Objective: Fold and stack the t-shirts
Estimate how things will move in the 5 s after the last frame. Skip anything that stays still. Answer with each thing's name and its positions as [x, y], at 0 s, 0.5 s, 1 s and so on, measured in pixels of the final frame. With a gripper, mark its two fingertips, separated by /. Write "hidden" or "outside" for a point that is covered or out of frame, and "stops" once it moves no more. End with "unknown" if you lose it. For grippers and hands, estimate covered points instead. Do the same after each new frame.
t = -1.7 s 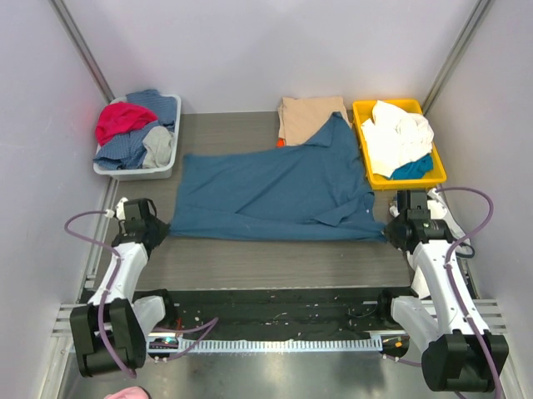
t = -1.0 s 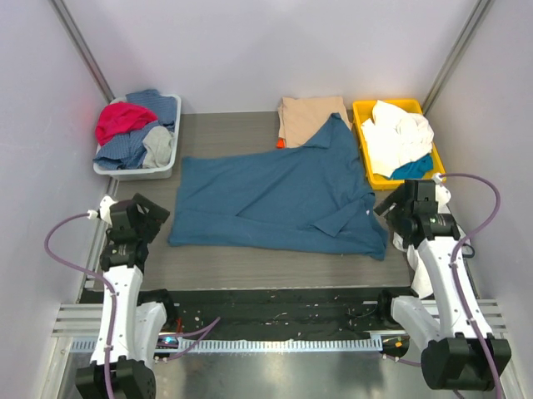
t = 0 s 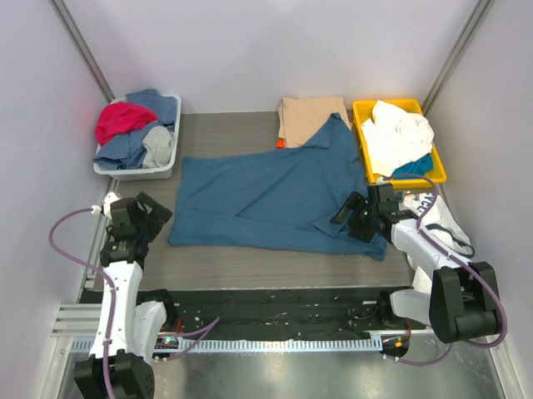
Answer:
robot's left gripper: [149, 233]/[167, 210] [149, 234]/[167, 211] [148, 234]/[167, 212] [149, 236]/[167, 213] [149, 236]/[167, 213] [148, 236]/[167, 214] [148, 238]/[166, 215] [150, 236]/[169, 214] [160, 227]/[179, 207] [177, 225]/[199, 208] [178, 224]/[199, 207]
robot's right gripper: [332, 221]/[349, 233] [331, 218]/[348, 231] [330, 217]/[346, 230] [328, 217]/[344, 229] [326, 215]/[342, 227] [322, 209]/[337, 221] [305, 188]/[318, 199] [311, 185]/[326, 194] [325, 215]/[344, 223] [323, 227]/[343, 233] [322, 237]/[342, 241]

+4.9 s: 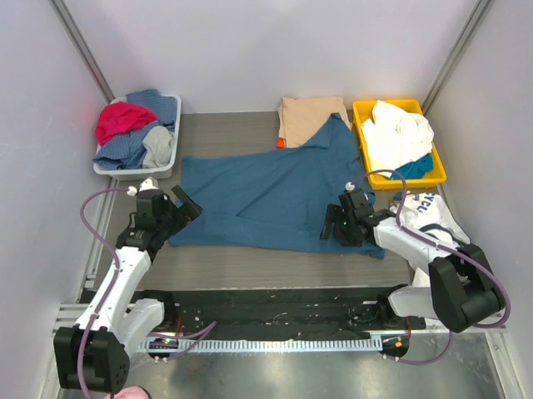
blue t-shirt: [285, 196] [286, 198] [286, 200] [286, 200] [286, 200] [288, 206] [287, 214] [286, 220] stops
robot's left gripper: [178, 224]/[200, 207] [176, 224]/[198, 207] [173, 223]/[195, 206] [172, 222]/[194, 205] [170, 222]/[192, 205] [168, 222]/[191, 205] [170, 222]/[193, 205] [169, 198]/[192, 183] [171, 191]/[187, 182] [175, 194]/[185, 186] [174, 193]/[191, 180]
robot's right gripper: [322, 237]/[342, 242] [322, 245]/[342, 250] [324, 253]/[345, 259] [273, 226]/[294, 227] [262, 235]/[282, 234] [263, 244]/[284, 243] [275, 257]/[296, 256] [283, 247]/[306, 245] [283, 243]/[307, 241] stops

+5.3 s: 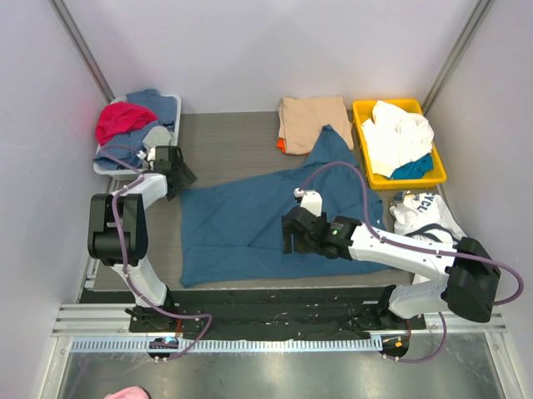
robot's left gripper: [176, 193]/[191, 181] [178, 198]/[191, 187] [181, 193]/[189, 187] [185, 191]/[185, 191] [184, 192]/[184, 192] [181, 186]/[181, 186] stops
robot's right gripper: [286, 244]/[310, 242] [287, 245]/[310, 243] [288, 245]/[311, 243] [288, 245]/[312, 243] [311, 219]/[336, 221] [316, 157]/[339, 163] [322, 126]/[342, 133] [318, 125]/[334, 131] [321, 126]/[336, 133] [322, 124]/[335, 130] [323, 126]/[332, 130]

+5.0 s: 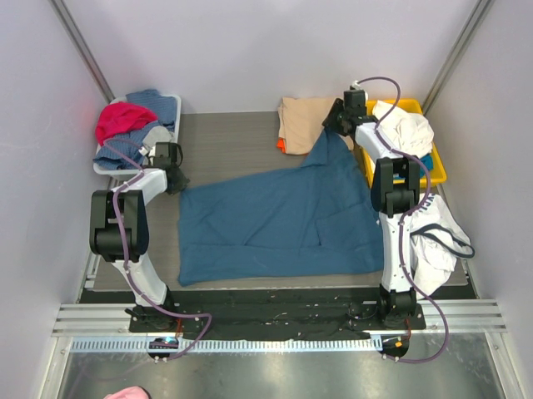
blue t-shirt: [286, 220] [286, 220] [286, 220] [283, 219] [281, 222] [281, 226] [285, 232] [286, 234] stops
robot's left gripper: [181, 188]/[181, 188] [181, 189]/[181, 189] [180, 190]/[181, 190] [171, 179]/[171, 179] [176, 179]/[176, 179] [169, 186]/[169, 185] [169, 210]/[169, 210] [169, 217]/[169, 217] [169, 223]/[169, 223] [168, 224]/[168, 223] [167, 227]/[167, 227]
robot's right gripper: [323, 124]/[332, 129] [327, 129]/[331, 131] [330, 132]/[331, 132] [348, 134]/[349, 135] [353, 163]/[355, 163] [362, 177]/[364, 178] [367, 184]/[368, 185] [366, 199]/[367, 200] [365, 210]/[366, 211] [366, 217]/[367, 218] [367, 221]/[368, 222]

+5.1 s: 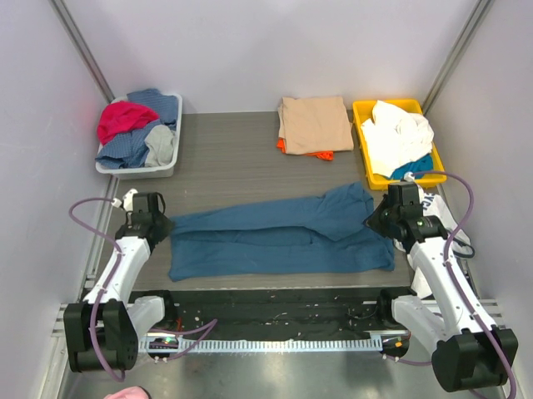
blue t-shirt: [286, 236] [287, 237] [287, 237] [286, 237] [286, 237] [284, 235] [280, 234] [275, 233] stops
robot's left gripper: [167, 228]/[167, 228] [167, 233]/[168, 233] [156, 246]/[176, 224] [155, 219]/[175, 199] [170, 211]/[190, 192] [189, 224]/[209, 207] [189, 218]/[208, 201] [174, 223]/[193, 204] [164, 234]/[184, 214] [165, 220]/[185, 200] [177, 206]/[200, 190]
robot's right gripper: [367, 222]/[368, 223] [366, 228]/[367, 229] [359, 221]/[380, 238] [355, 196]/[376, 211] [343, 176]/[364, 189] [335, 182]/[355, 194] [333, 183]/[353, 195] [331, 184]/[351, 195] [331, 182]/[350, 193] [332, 164]/[352, 175] [327, 176]/[348, 184]

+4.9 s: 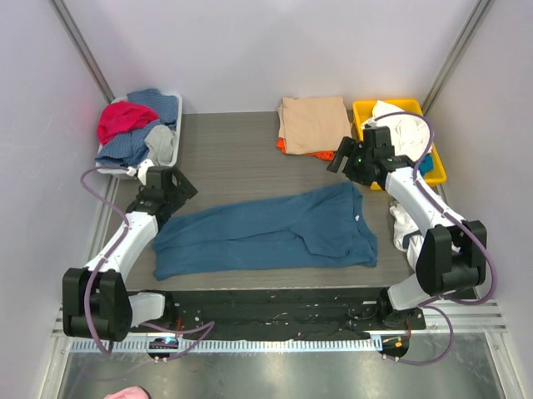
blue t-shirt: [274, 234] [274, 234] [275, 230] [270, 214] stops
robot's left gripper: [170, 207]/[192, 189] [183, 210]/[206, 195] [182, 213]/[206, 199] [177, 217]/[202, 203] [177, 217]/[201, 203] [178, 223]/[202, 209] stops
robot's right gripper: [329, 168]/[350, 178] [316, 192]/[339, 196] [316, 190]/[339, 193] [310, 169]/[332, 171] [314, 173]/[338, 176] [310, 214]/[333, 217] [304, 216]/[326, 220] [300, 220]/[320, 226] [298, 220]/[318, 227] [298, 214]/[318, 220] [298, 204]/[319, 210]

